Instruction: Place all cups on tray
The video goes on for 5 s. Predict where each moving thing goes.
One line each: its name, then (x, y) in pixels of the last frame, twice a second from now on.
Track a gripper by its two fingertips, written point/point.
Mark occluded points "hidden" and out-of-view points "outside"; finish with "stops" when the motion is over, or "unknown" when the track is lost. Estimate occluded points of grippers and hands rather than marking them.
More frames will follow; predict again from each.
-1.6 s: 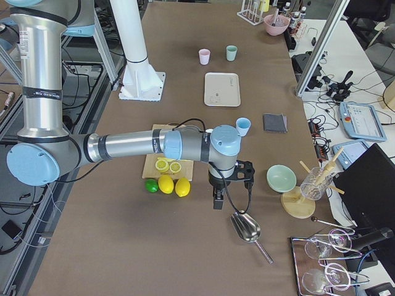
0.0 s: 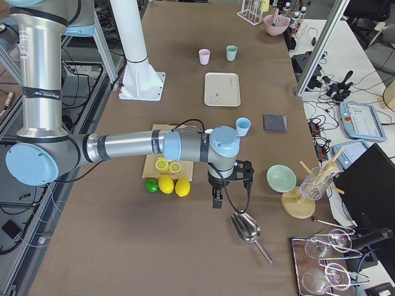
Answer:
robot's left gripper: outside outside outside outside outside outside outside outside (232, 3)/(230, 8) (235, 5)/(233, 10) (236, 4)/(234, 9)
robot's right gripper: (217, 183)/(216, 204) (216, 182)/(216, 204) (216, 181)/(216, 203) (217, 180)/(217, 202) (218, 177)/(218, 199) (217, 177)/(217, 199) (217, 177)/(217, 199) (219, 175)/(219, 197) (227, 158)/(227, 178) (230, 136)/(230, 153) (221, 132)/(221, 147)

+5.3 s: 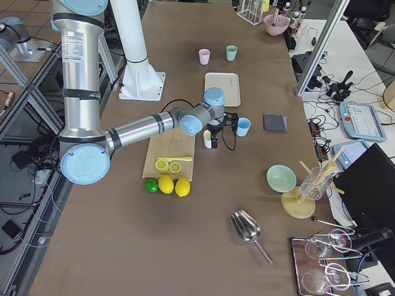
cream cup: (210, 139) (210, 139) (210, 139) (210, 139) (216, 121) (223, 101) (223, 90) (220, 88) (218, 90) (216, 93) (215, 94)
robot's right gripper: (215, 132)/(215, 147) (211, 136)/(210, 151) (210, 140)/(210, 152) (210, 143)/(210, 144) (219, 130)/(219, 131) (227, 103)/(227, 104) (223, 91)/(223, 91) (218, 90)/(217, 91) (216, 93)/(216, 94) (215, 95)/(215, 96) (218, 91)/(216, 96)

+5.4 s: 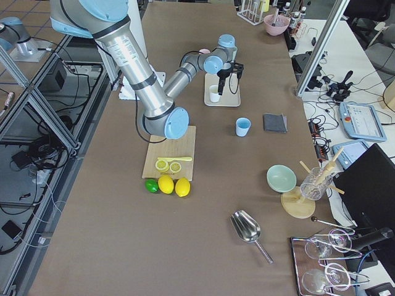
green cup: (231, 53) (231, 53) (231, 53) (231, 53) (231, 53) (232, 53) (232, 53) (232, 53) (232, 55) (231, 60) (230, 66)
robot's left gripper: (238, 3)/(236, 9) (239, 3)/(237, 9) (241, 4)/(239, 9) (239, 18)/(239, 23) (236, 30)/(234, 35) (233, 39)/(231, 45) (232, 43)/(230, 48) (232, 45)/(231, 48) (232, 47)/(232, 47) (237, 45)/(237, 45) (234, 55)/(234, 55)
robot's right gripper: (224, 84)/(222, 95) (241, 94)/(239, 106) (246, 113)/(246, 126) (248, 116)/(248, 130) stops

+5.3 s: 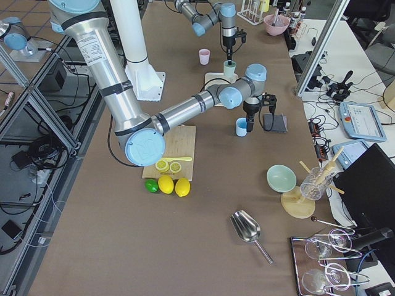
blue cup: (243, 127) (243, 127) (243, 127) (243, 127) (243, 127) (243, 127) (243, 127) (243, 117) (242, 103) (240, 91) (235, 91)
robot's left gripper: (229, 62)/(229, 62) (229, 66)/(229, 67) (230, 68)/(230, 69) (231, 67)/(230, 69) (236, 53)/(235, 59) (239, 43)/(238, 49) (240, 39)/(239, 45) (242, 37)/(241, 43) (244, 33)/(243, 39) (244, 28)/(242, 34) (244, 26)/(243, 32)
robot's right gripper: (249, 117)/(248, 131) (249, 117)/(249, 131) (249, 117)/(249, 131) (249, 117)/(249, 131) (247, 119)/(247, 132) (242, 124)/(242, 137) (240, 128)/(241, 137) (243, 127)/(243, 128) (248, 109)/(248, 110) (238, 93)/(238, 93) (233, 92)/(233, 93)

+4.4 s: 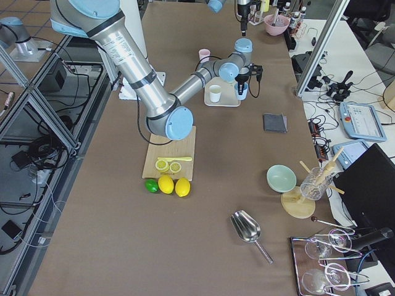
robot's left gripper: (244, 29)/(242, 35) (244, 26)/(242, 33) (245, 25)/(243, 31) (243, 25)/(242, 31) (231, 29)/(230, 35) (216, 35)/(215, 41) (209, 40)/(208, 47) (206, 45)/(205, 52) (206, 49)/(205, 54) (206, 52)/(206, 52) (210, 52)/(210, 53)
robot's right gripper: (240, 94)/(240, 94) (233, 92)/(233, 92) (234, 93)/(234, 93) (238, 89)/(237, 97) (251, 87)/(250, 99) (255, 91)/(255, 105) (256, 93)/(256, 107) (256, 95)/(255, 109) (256, 97)/(255, 111) stops

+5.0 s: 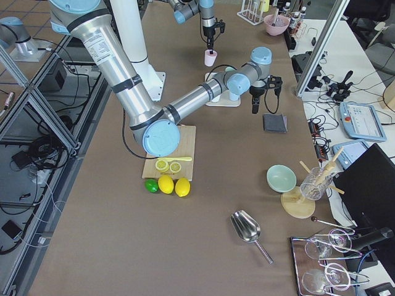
pink cup: (210, 58) (213, 65) (216, 72) stops
robot's left gripper: (210, 52)/(210, 53) (214, 59)/(214, 59) (216, 67)/(216, 67) (215, 67)/(215, 69) (221, 55)/(219, 62) (231, 31)/(228, 38) (240, 23)/(238, 31) (243, 9)/(241, 16) outside outside outside
robot's right gripper: (255, 99)/(254, 113) (255, 100)/(254, 113) (255, 101)/(254, 115) (255, 103)/(254, 117) (256, 104)/(254, 118) (252, 109)/(250, 124) (243, 147)/(243, 165) (239, 180)/(241, 201) (238, 184)/(240, 205) (239, 181)/(241, 202) (240, 180)/(242, 201)

